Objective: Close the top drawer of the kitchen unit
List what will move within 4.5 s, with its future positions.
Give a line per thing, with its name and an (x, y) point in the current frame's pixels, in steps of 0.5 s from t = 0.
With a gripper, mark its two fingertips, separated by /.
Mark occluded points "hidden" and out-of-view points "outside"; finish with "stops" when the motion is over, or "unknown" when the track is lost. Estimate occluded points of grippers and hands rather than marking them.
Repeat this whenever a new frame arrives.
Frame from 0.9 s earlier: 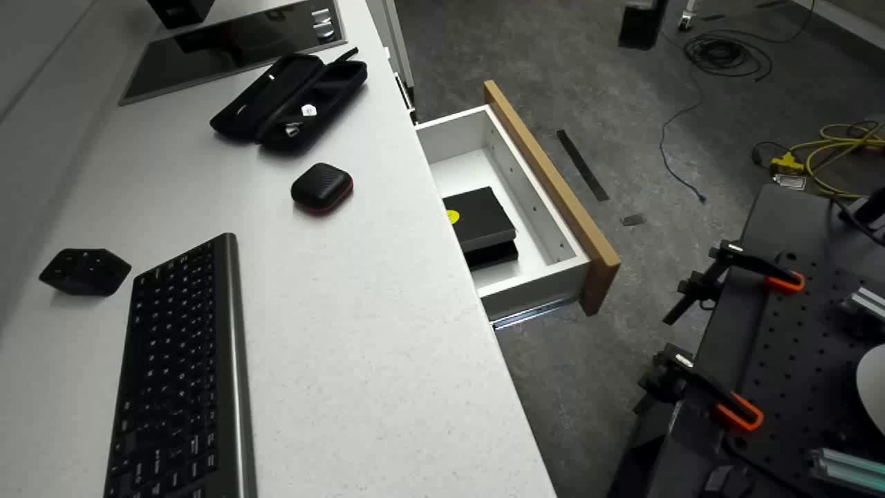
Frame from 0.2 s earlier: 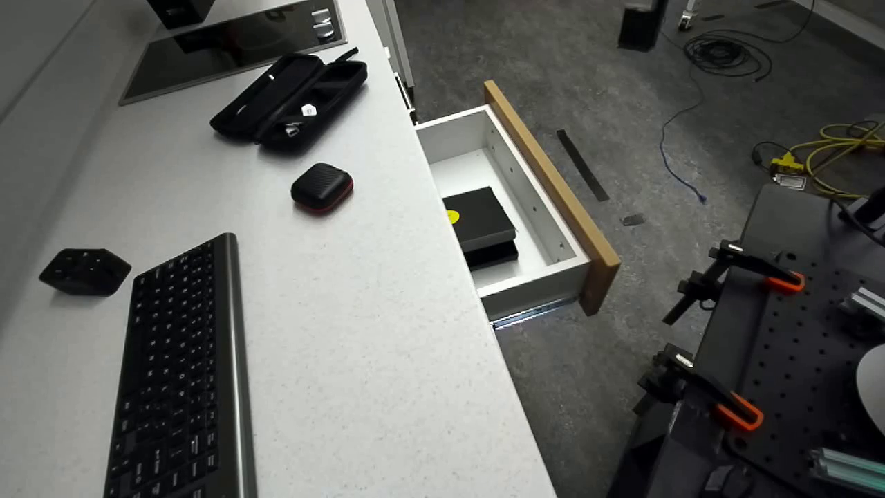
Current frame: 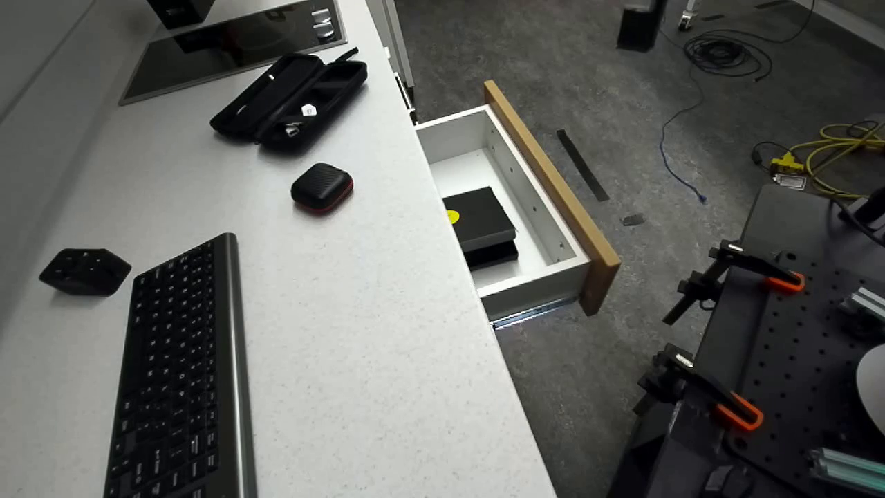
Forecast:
white drawer with wooden front: (509, 205) (509, 205) (509, 205) (509, 205) (509, 205) (506, 206) (483, 213) (441, 225) hidden hidden
black robot gripper: (636, 48)/(690, 7) (608, 77)/(661, 40) (590, 101)/(643, 67) (594, 121)/(646, 89) (590, 141)/(642, 111) (563, 157)/(615, 134) (517, 168)/(566, 156) (479, 186)/(526, 172) (448, 201)/(493, 183) (448, 203)/(492, 184)

